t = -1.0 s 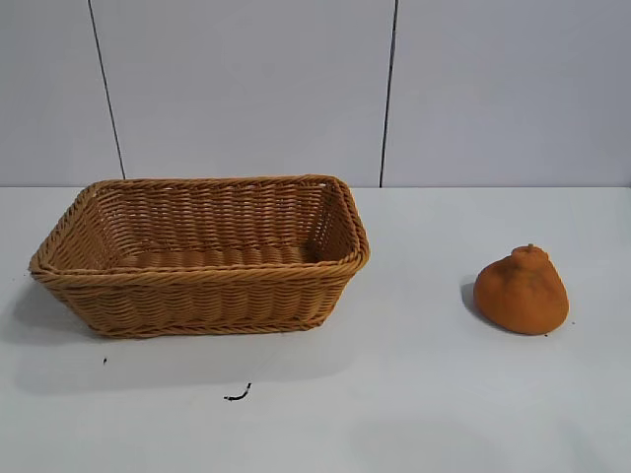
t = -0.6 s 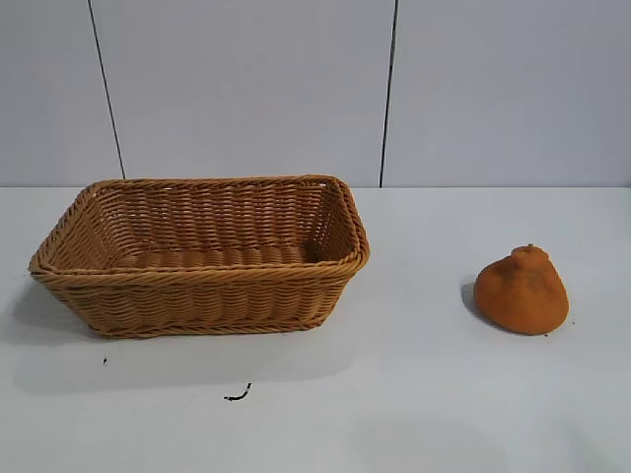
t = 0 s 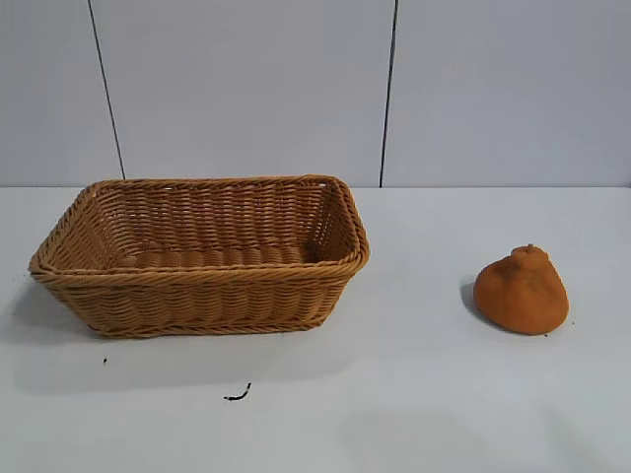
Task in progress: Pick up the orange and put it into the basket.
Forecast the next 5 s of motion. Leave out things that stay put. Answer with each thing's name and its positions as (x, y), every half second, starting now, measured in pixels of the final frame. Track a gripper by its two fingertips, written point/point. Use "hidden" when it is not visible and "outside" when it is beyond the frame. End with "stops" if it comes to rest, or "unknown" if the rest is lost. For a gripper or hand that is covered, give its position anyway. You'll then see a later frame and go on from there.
orange with knobby top: (522, 291) (522, 291) (522, 291) (522, 291) (523, 290) (523, 234) (455, 126) (313, 101) (210, 212) (208, 253) (206, 256)
black robot gripper: outside outside (577, 125)/(629, 134) (489, 258)/(584, 263) (483, 298)/(562, 291) (503, 241)/(554, 219) (436, 133)/(488, 109) (295, 108)/(345, 85) (195, 219)/(237, 198) (160, 215)/(252, 204) (275, 166)/(371, 167)

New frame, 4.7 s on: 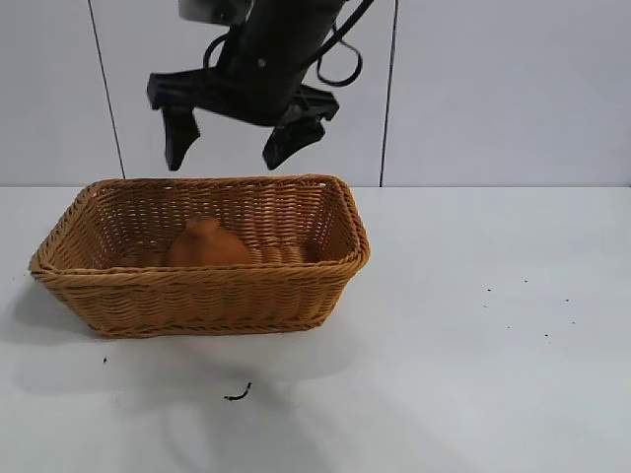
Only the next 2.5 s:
black robot gripper: (174, 169)/(271, 169) (356, 163)/(450, 166) (508, 166)/(599, 172) (541, 184)/(629, 189) outside outside

